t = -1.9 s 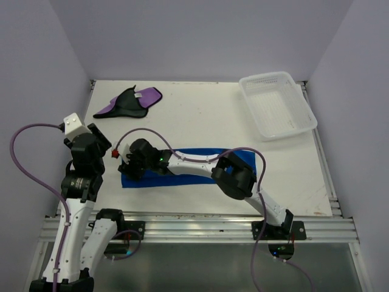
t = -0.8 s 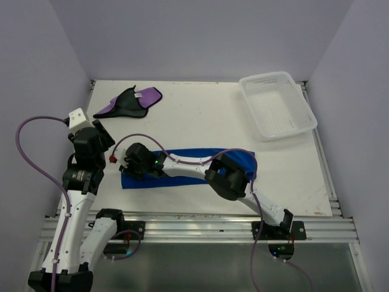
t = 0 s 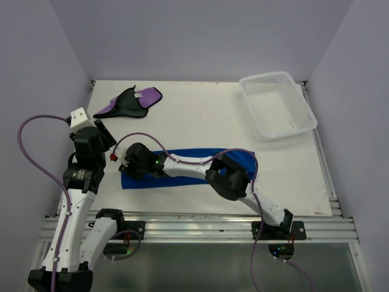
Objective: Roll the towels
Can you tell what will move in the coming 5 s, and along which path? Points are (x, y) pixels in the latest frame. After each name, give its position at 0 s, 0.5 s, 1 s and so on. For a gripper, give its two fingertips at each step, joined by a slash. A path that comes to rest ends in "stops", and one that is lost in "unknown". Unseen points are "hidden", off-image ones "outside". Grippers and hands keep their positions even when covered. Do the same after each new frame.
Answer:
blue towel: (188, 167) (188, 167) (188, 167) (187, 168) (186, 169) (184, 171) stops
robot's left gripper: (95, 139)/(107, 132) (95, 138)/(107, 132) (95, 138)/(108, 132) (94, 137)/(107, 131) (95, 137)/(107, 131) (96, 137)/(109, 131) (97, 137)/(109, 131) (97, 138)/(110, 131) (92, 132)/(106, 125) (100, 136)/(112, 129) (126, 162)/(132, 157)
robot's right gripper: (130, 175)/(133, 168) (129, 169)/(129, 169) (128, 171)/(128, 171) (125, 173)/(125, 173) (128, 183)/(128, 183) (121, 184)/(121, 184) (123, 191)/(123, 191) (123, 199)/(127, 192) (121, 195)/(127, 184) (152, 159)/(157, 154) (215, 156)/(220, 155)

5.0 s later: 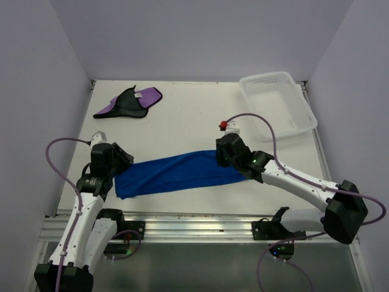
robot's left gripper: (126, 162)/(132, 157) (133, 170)/(138, 167) (130, 166)/(135, 162) (132, 164)/(135, 162) stops
robot's right gripper: (215, 156)/(221, 155) (230, 167)/(237, 167) (231, 172)/(241, 174) (236, 173)/(246, 176) (239, 174)/(248, 178) (238, 173)/(247, 177) (236, 169)/(244, 173) (240, 170)/(244, 172) (244, 168)/(244, 168) (248, 170)/(248, 170) (248, 173)/(248, 173)

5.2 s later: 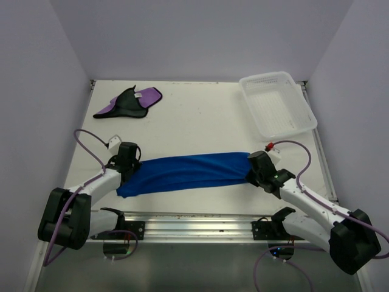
blue towel: (185, 173) (185, 173) (185, 173) (185, 173) (185, 173) (189, 168) (191, 164) stops
robot's left gripper: (134, 164)/(134, 164) (134, 164)/(134, 164) (134, 164)/(134, 164) (135, 164)/(135, 164) (136, 164)/(136, 164) (138, 161)/(138, 161) (143, 154)/(143, 154) (141, 157)/(141, 157) stops
robot's right gripper: (248, 176)/(248, 176) (246, 180)/(247, 181) (245, 171)/(253, 175) (241, 161)/(241, 161) (235, 159)/(235, 159) (237, 152)/(237, 152) (239, 140)/(239, 140) (214, 138)/(218, 139) (190, 164)/(194, 163) (174, 168)/(178, 167) (176, 174)/(180, 172)

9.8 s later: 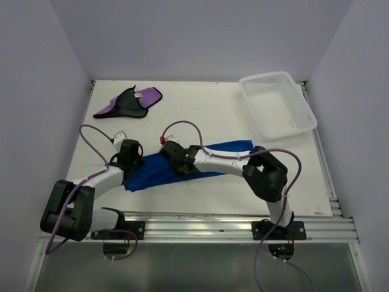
blue towel: (191, 164) (191, 164) (191, 165) (191, 165) (190, 165) (190, 165) (190, 163) (191, 158) (194, 152) stops
robot's left gripper: (139, 160)/(139, 160) (139, 160)/(139, 160) (139, 160)/(139, 160) (139, 160)/(139, 160) (137, 161)/(139, 159) (133, 159)/(139, 155) (130, 165)/(136, 161) (131, 170)/(137, 166) (138, 175)/(140, 174) stops
robot's right gripper: (179, 172)/(179, 172) (179, 173)/(179, 173) (177, 176)/(177, 176) (177, 178)/(177, 178) (174, 179)/(181, 174) (209, 162)/(209, 162) (206, 154)/(206, 154) (205, 146)/(205, 146) (212, 138)/(212, 138) stops

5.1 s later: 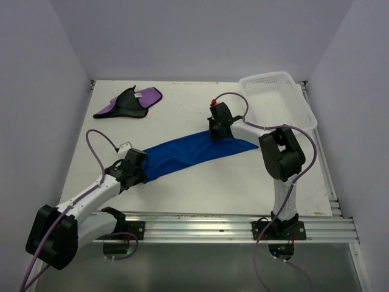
robot's left gripper: (139, 178)/(141, 177) (141, 178)/(141, 178) (139, 174)/(139, 174) (136, 175)/(136, 175) (137, 178)/(140, 176) (139, 178)/(141, 177) (140, 178)/(140, 178) (139, 177)/(139, 177) (135, 178)/(135, 178) (133, 177)/(138, 174) (134, 164)/(141, 161)
robot's right gripper: (212, 138)/(212, 138) (212, 138)/(212, 138) (212, 138)/(212, 138) (212, 138)/(212, 138) (211, 138)/(211, 138) (211, 137)/(211, 137) (211, 137)/(211, 137) (211, 137)/(211, 137) (211, 137)/(211, 137) (208, 137)/(211, 137) (212, 134)/(222, 133)

